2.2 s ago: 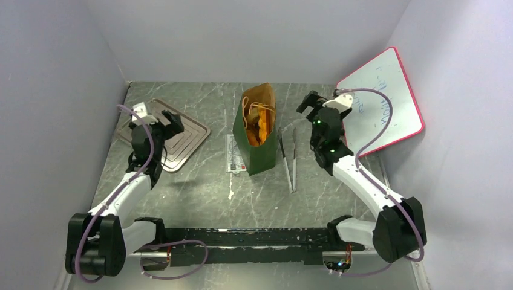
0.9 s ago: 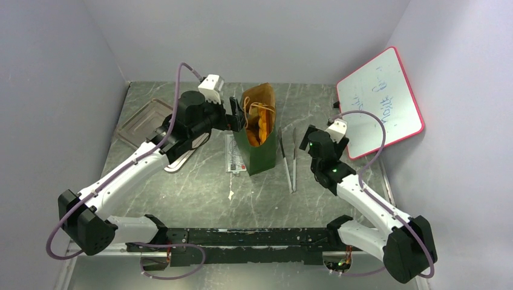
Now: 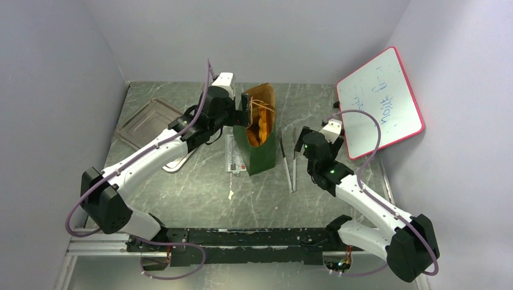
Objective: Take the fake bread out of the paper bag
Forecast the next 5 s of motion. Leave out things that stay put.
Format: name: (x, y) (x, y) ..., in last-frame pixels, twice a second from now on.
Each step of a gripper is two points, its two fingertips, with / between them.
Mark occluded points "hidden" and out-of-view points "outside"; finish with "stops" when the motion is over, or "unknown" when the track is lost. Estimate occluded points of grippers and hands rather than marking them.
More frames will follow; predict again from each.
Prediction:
robot's left gripper: (226, 110)/(251, 113) (237, 111)/(240, 112) (239, 107)/(242, 107) (238, 79)/(241, 79) (217, 95)/(243, 97) (225, 114)/(250, 120) (223, 121)/(247, 124) (238, 119)/(241, 119) (241, 105)/(244, 105) (232, 103)/(246, 105) (233, 116)/(245, 118)
robot's right gripper: (303, 139)/(326, 146) (301, 138)/(324, 145) (298, 136)/(321, 142) (293, 138)/(316, 144) (293, 139)/(316, 145) stops

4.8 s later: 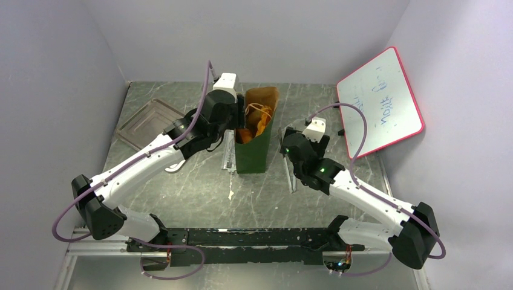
green paper bag: (255, 130) (255, 130) (253, 129) (254, 129) (252, 130) (254, 130) (253, 130) (249, 128) (246, 127) stops
fake bread: (254, 125) (254, 125) (252, 123) (253, 123) (251, 124) (254, 125) (252, 124) (248, 122) (243, 120) (242, 120) (246, 123)
robot's left gripper: (231, 111)/(245, 113) (236, 122)/(239, 123) (236, 118)/(239, 118) (241, 106)/(244, 107) (235, 110)/(248, 113) (229, 106)/(242, 107) (228, 113)/(241, 114) (232, 114)/(235, 114) (221, 116)/(224, 116) (226, 112)/(228, 113) (232, 106)/(235, 106)

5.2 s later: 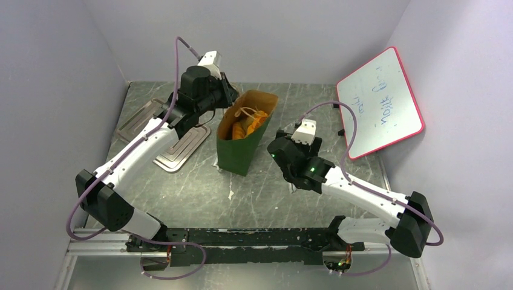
green paper bag: (243, 131) (233, 128) (224, 125) (214, 122) (205, 118) (195, 115) (185, 112) (176, 109) (167, 106) (165, 110) (162, 113)
fake bread: (248, 125) (238, 122) (228, 119) (218, 115) (208, 112) (198, 109) (188, 106) (178, 103) (169, 101) (166, 104) (163, 107)
clear plastic packet: (228, 151) (229, 147) (230, 143) (231, 139) (231, 135) (232, 131) (233, 127) (233, 123) (234, 118) (233, 112) (231, 106)
robot's left gripper: (237, 94)/(239, 94) (237, 91)/(240, 91) (235, 84)/(237, 84) (205, 55)/(208, 54) (170, 32)/(173, 31) (148, 32)/(152, 31) (137, 31)/(140, 30) (131, 37)/(134, 36) (128, 39)/(132, 38) (128, 46)/(132, 44) (118, 48)/(122, 47)
robot's right gripper: (282, 142)/(307, 147) (283, 141)/(307, 147) (281, 142)/(306, 147) (276, 143)/(300, 147) (244, 149)/(267, 147) (213, 165)/(235, 158) (197, 179)/(217, 170) (208, 163)/(227, 158) (221, 137)/(239, 135) (223, 118)/(241, 118) (220, 125)/(238, 122)

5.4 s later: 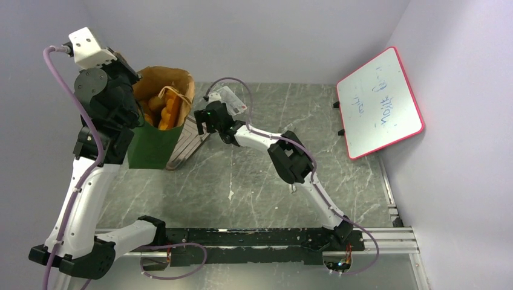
green paper bag: (159, 116) (160, 119) (158, 125) (163, 129) (169, 135) (178, 137) (177, 135) (180, 135) stops
fake bread: (161, 111) (161, 118) (159, 120) (165, 124) (170, 131) (180, 130) (179, 129) (182, 130) (183, 132) (185, 134) (184, 136)
metal tray: (163, 135) (162, 134) (170, 140) (186, 150) (209, 158) (233, 155) (239, 171) (249, 169) (263, 157) (275, 139) (282, 127)
metal tongs: (289, 159) (289, 159) (289, 159) (289, 159) (289, 159) (289, 159) (289, 159) (295, 160) (303, 161) (308, 161) (310, 162)
robot's left gripper: (116, 53)/(119, 52) (111, 59)/(114, 57) (110, 64)/(113, 63) (123, 74)/(126, 72) (137, 82)/(140, 80) (146, 86)/(148, 84) (150, 85)/(152, 84) (155, 88)/(158, 87) (157, 90)/(160, 89) stops
robot's right gripper: (199, 126)/(216, 121) (205, 128)/(215, 124) (210, 136)/(211, 135) (227, 161)/(228, 160) (248, 185)/(250, 186) (257, 194)/(258, 195) (260, 213)/(261, 214) (265, 220)/(267, 221) (281, 196)/(282, 198) (280, 176)/(280, 178) (280, 157)/(283, 165)

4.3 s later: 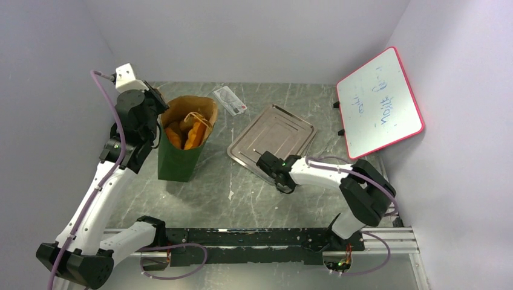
fake bread: (185, 133) (185, 136) (184, 135) (184, 135) (187, 135) (191, 135) (195, 135) stops
metal tray: (272, 143) (280, 130) (282, 127) (282, 127) (282, 127) (282, 127) (282, 127) (282, 126) (279, 122) (276, 117) (276, 117)
metal tongs: (307, 161) (310, 162) (310, 162) (310, 162) (310, 162) (310, 162) (310, 162) (310, 162) (306, 159) (296, 155) (294, 155)
robot's left gripper: (155, 90)/(158, 89) (158, 92)/(161, 91) (160, 92)/(163, 91) (162, 92)/(164, 91) (166, 91)/(169, 91) (170, 94)/(173, 93) (173, 95)/(176, 94) stops
robot's right gripper: (280, 182)/(281, 184) (282, 164)/(282, 167) (273, 156)/(283, 173) (275, 152)/(294, 167) (300, 167)/(320, 180) (298, 164)/(318, 174) (290, 157)/(310, 164) (287, 162)/(307, 166) (278, 156)/(297, 160) (267, 153)/(286, 156) (267, 154)/(285, 158)

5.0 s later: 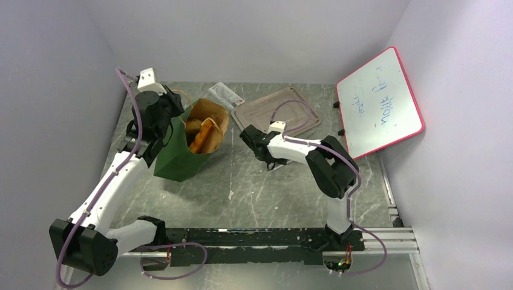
metal tongs: (294, 155) (281, 159) (266, 170) (258, 174) (253, 163) (247, 148) (245, 140) (244, 138) (245, 141) (248, 142) (252, 142)
robot's left gripper: (177, 95)/(179, 95) (176, 95)/(178, 94) (175, 96)/(177, 95) (173, 96)/(175, 95) (172, 96)/(174, 96) (172, 97)/(174, 96) (175, 103)/(178, 102) (177, 109)/(180, 108) (178, 111)/(181, 110) (180, 112)/(182, 111) (191, 117)/(194, 117)
robot's right gripper: (268, 154)/(284, 158) (273, 168)/(276, 169) (261, 189)/(262, 189) (259, 195)/(260, 195) (247, 180)/(248, 180) (247, 157)/(249, 157) (243, 157)/(253, 152) (243, 152)/(260, 145) (246, 159)/(261, 153) (251, 156)/(255, 155) (257, 153)/(262, 152)

